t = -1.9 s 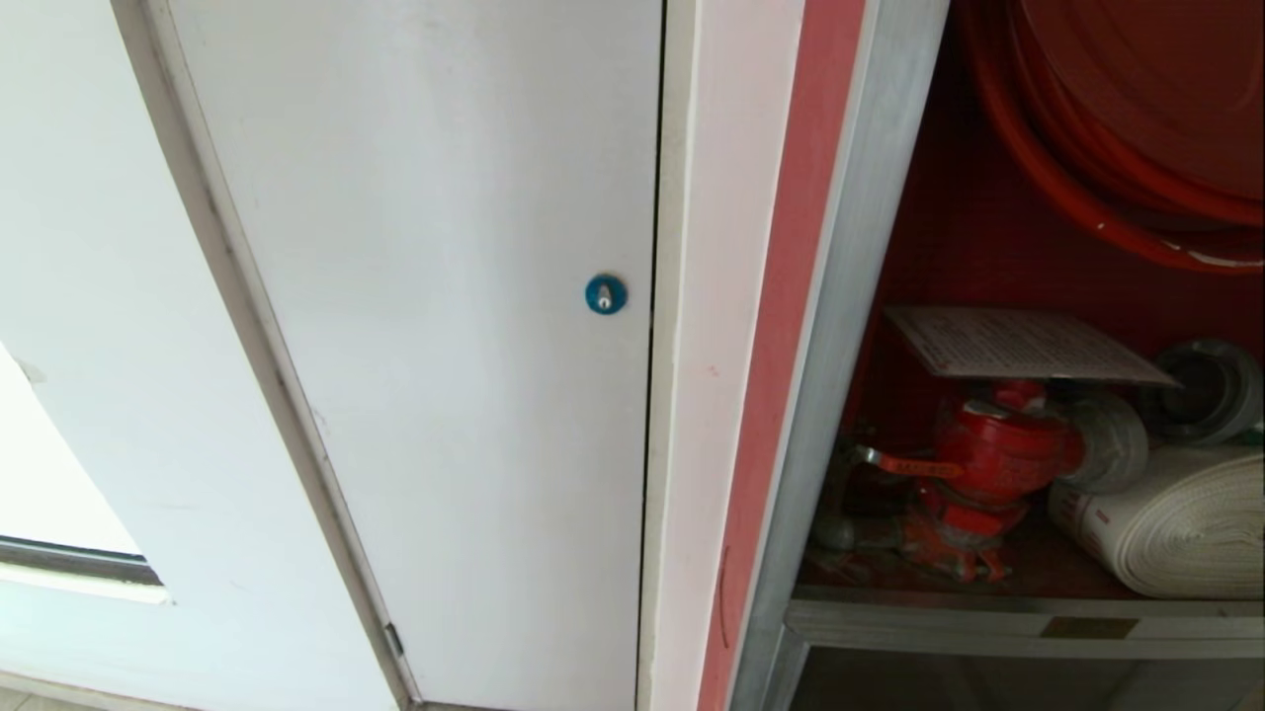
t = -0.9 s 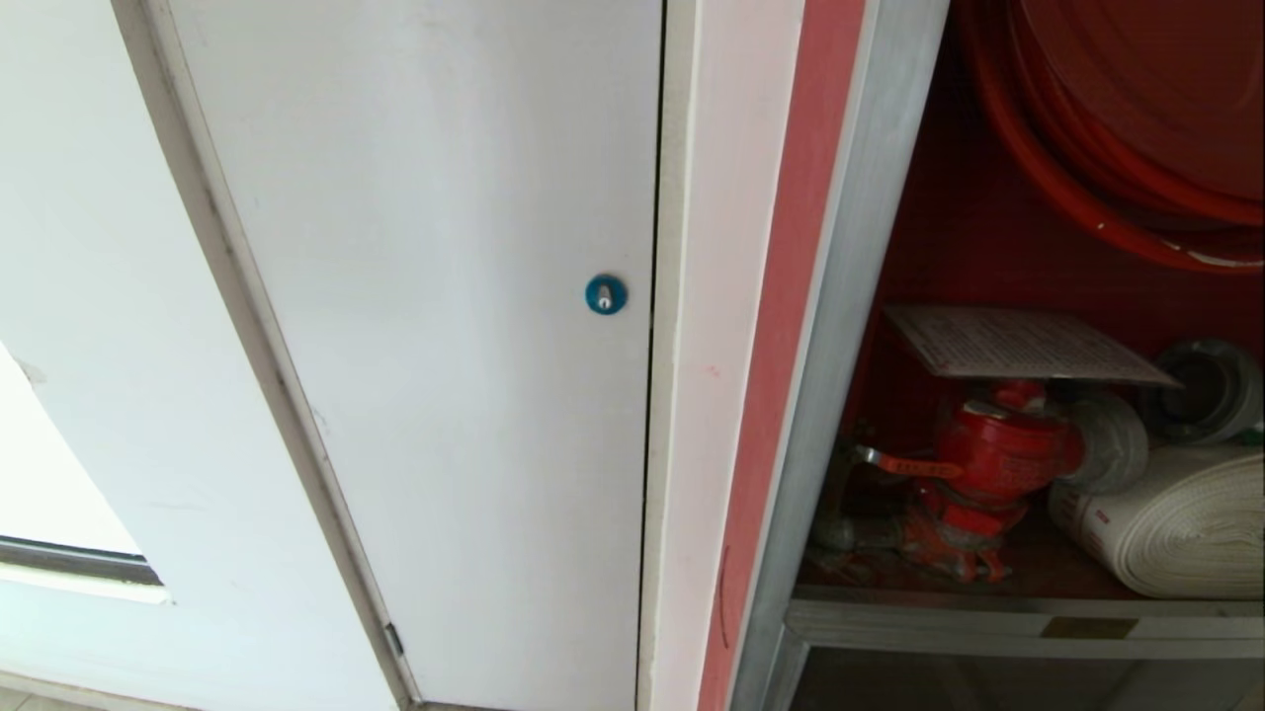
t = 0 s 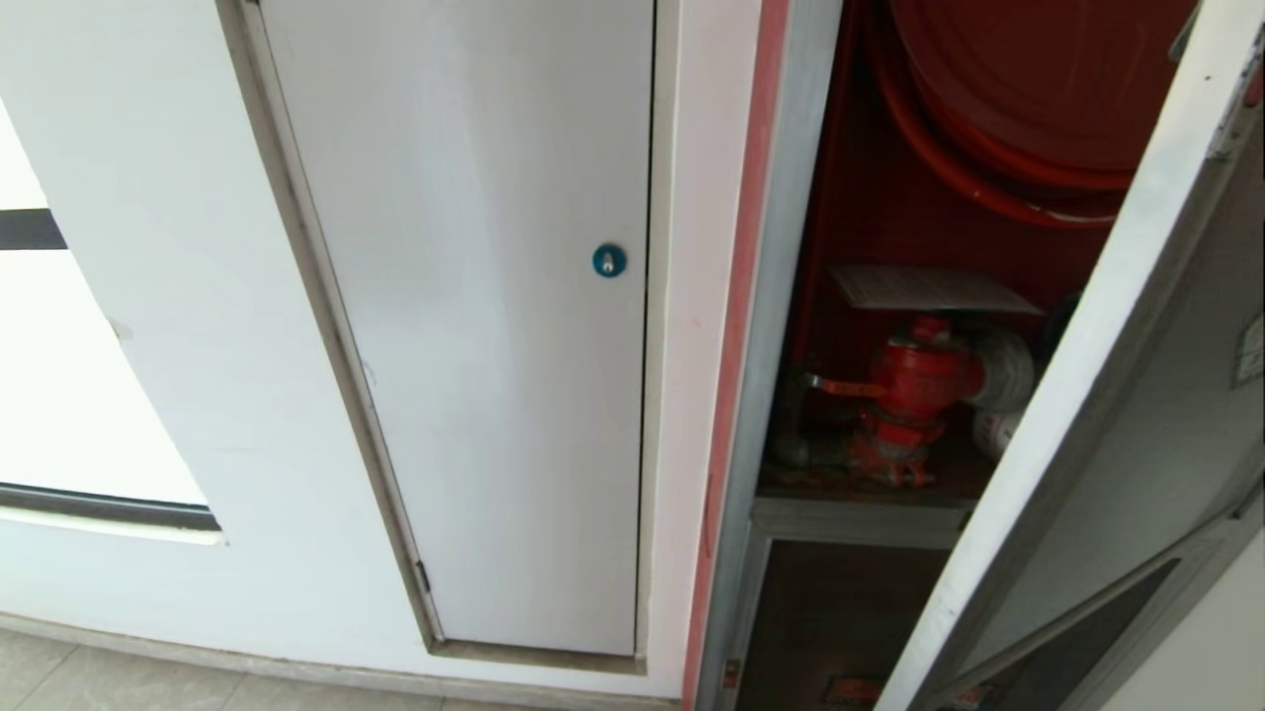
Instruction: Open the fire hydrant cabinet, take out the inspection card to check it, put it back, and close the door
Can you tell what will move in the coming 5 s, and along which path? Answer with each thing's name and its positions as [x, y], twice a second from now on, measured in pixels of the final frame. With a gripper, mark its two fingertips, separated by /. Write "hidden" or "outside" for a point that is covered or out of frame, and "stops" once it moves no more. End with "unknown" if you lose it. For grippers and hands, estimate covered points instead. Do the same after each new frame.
aluminium-framed glass cabinet door: [1129, 401] [1082, 279] [1034, 240] [1000, 220] stops
robot's right gripper: outside outside outside outside outside outside outside outside outside outside [1139, 410]/[1141, 409]

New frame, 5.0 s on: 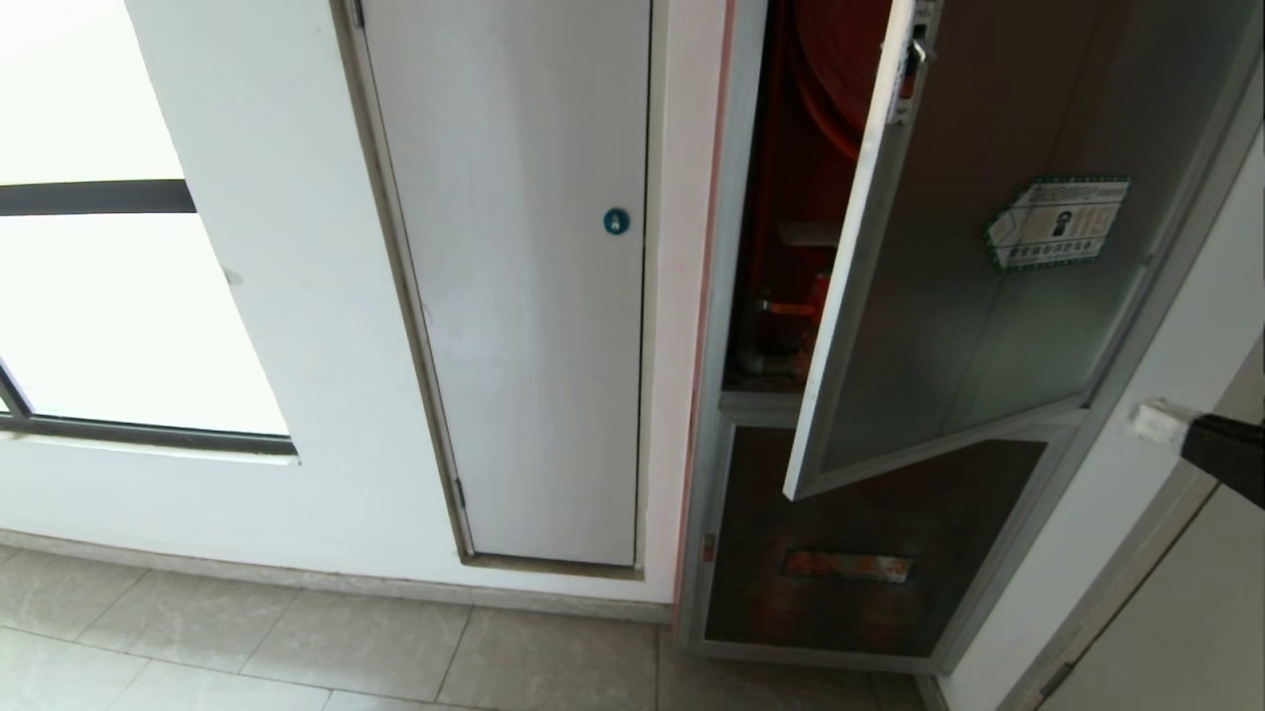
aluminium-framed glass cabinet door: [998, 219] [998, 219] [998, 219] [998, 219] [998, 219] [998, 219] [998, 219] [999, 219] [1002, 220] [1012, 223] [1033, 230]
robot's right gripper: [1139, 410]/[1141, 409] [917, 308]/[919, 308] [829, 242]/[831, 242] [810, 229]/[812, 229] [803, 213]/[805, 213] [809, 222]/[811, 223] [810, 221]/[812, 221] [823, 222]/[825, 222] [838, 224]/[840, 225] [854, 229]/[856, 230] [887, 245]/[889, 246]

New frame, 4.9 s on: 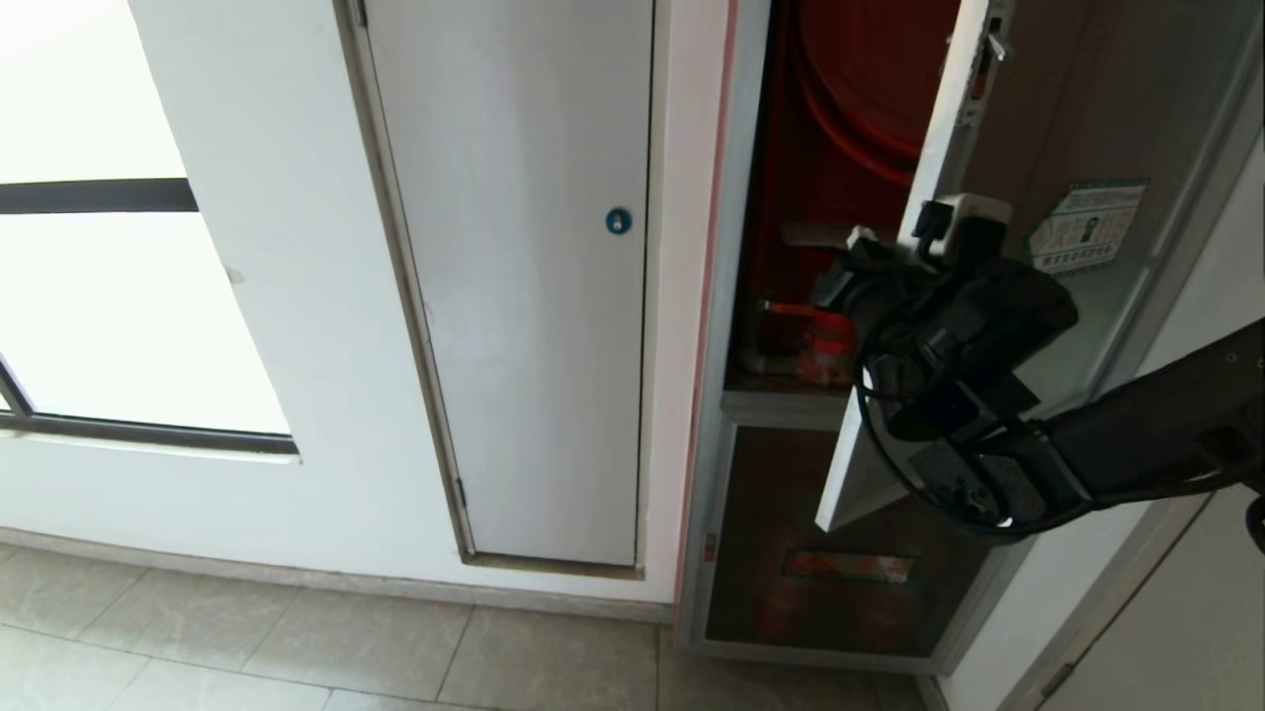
aluminium-framed glass cabinet door: [1030, 229] [1053, 237] [1079, 251] [1112, 277] [1141, 306] [1164, 334] [1180, 360] [1191, 374] [1195, 375] [1198, 367] [1198, 353]
robot's right gripper: [881, 243]/[883, 243] [918, 254]/[921, 255] [954, 263]/[956, 264] [1013, 267]/[1016, 268] [1080, 289]/[1083, 290] [1146, 291]/[1149, 292] [1240, 303]/[1244, 304] outside outside outside outside

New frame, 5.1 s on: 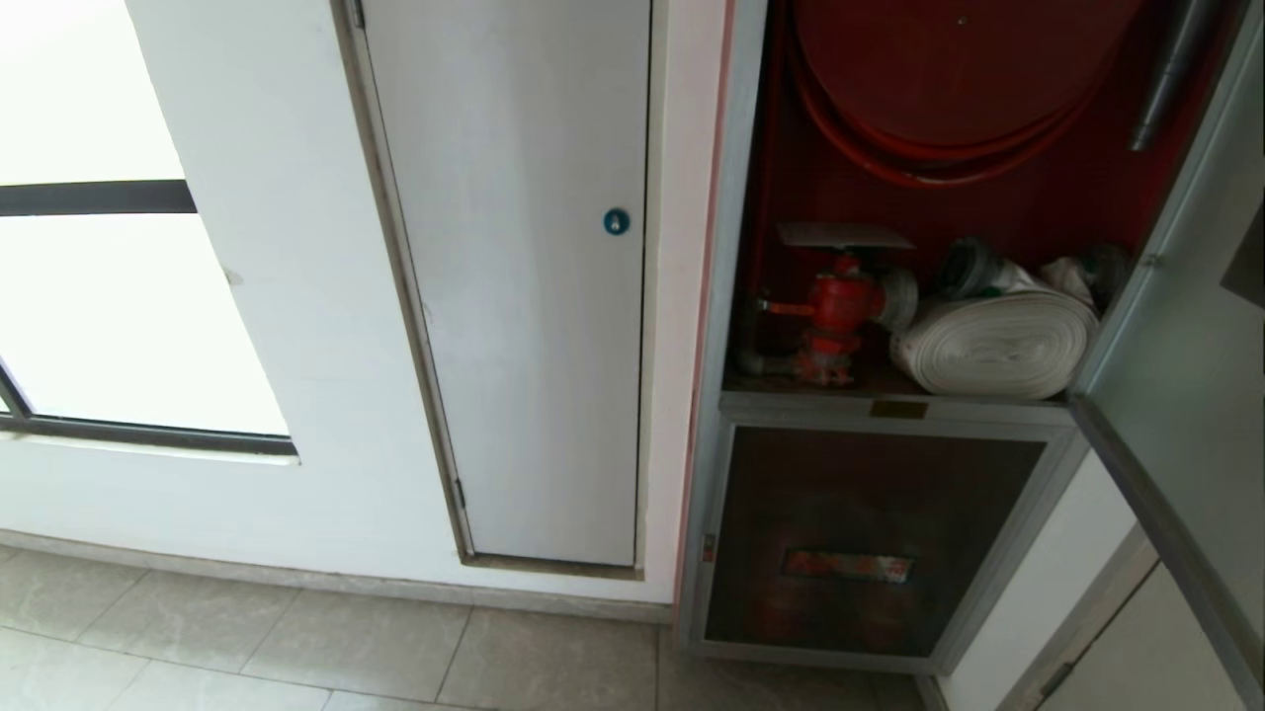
robot's right gripper: outside outside outside outside outside [1236, 438]/[1239, 439] [1172, 458]/[1176, 459] [1166, 489]/[1169, 490] outside outside outside

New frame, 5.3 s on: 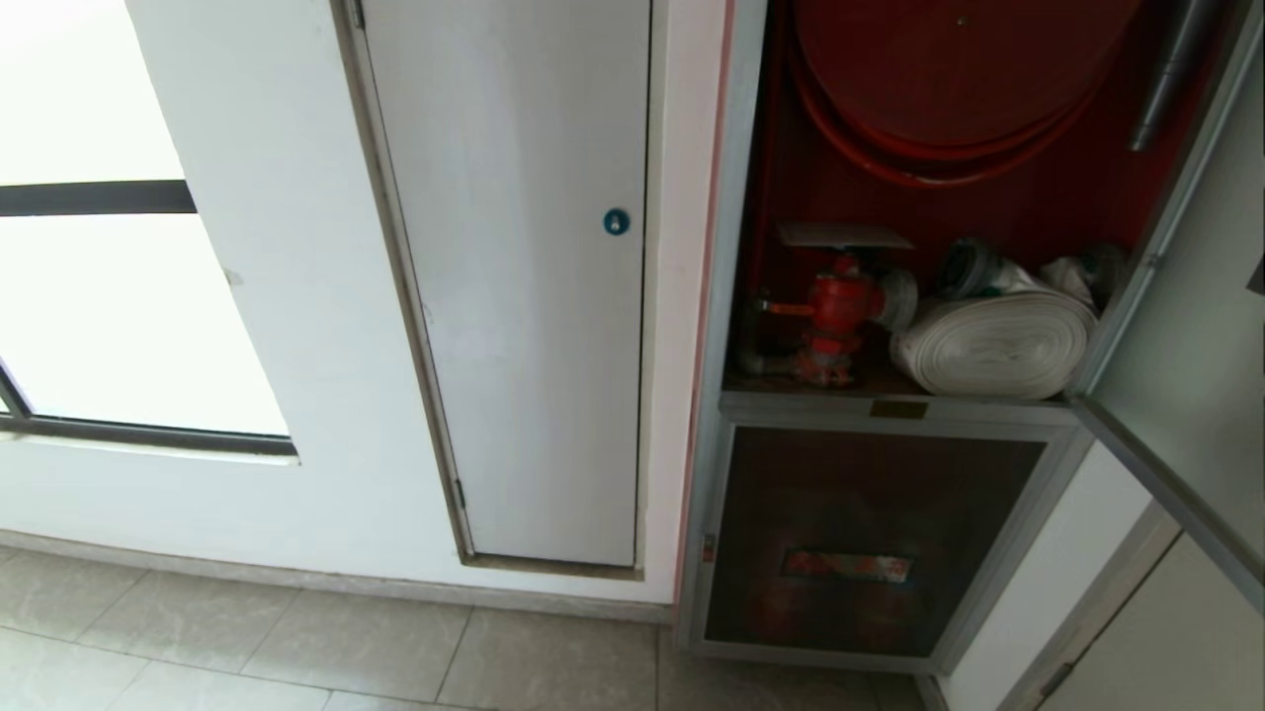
aluminium-framed glass cabinet door: [1198, 328] [1198, 328] [1198, 328] [1198, 328] [1198, 328] [1198, 328] [1198, 328] [1201, 336] [1217, 386] [1240, 455] [1259, 521]

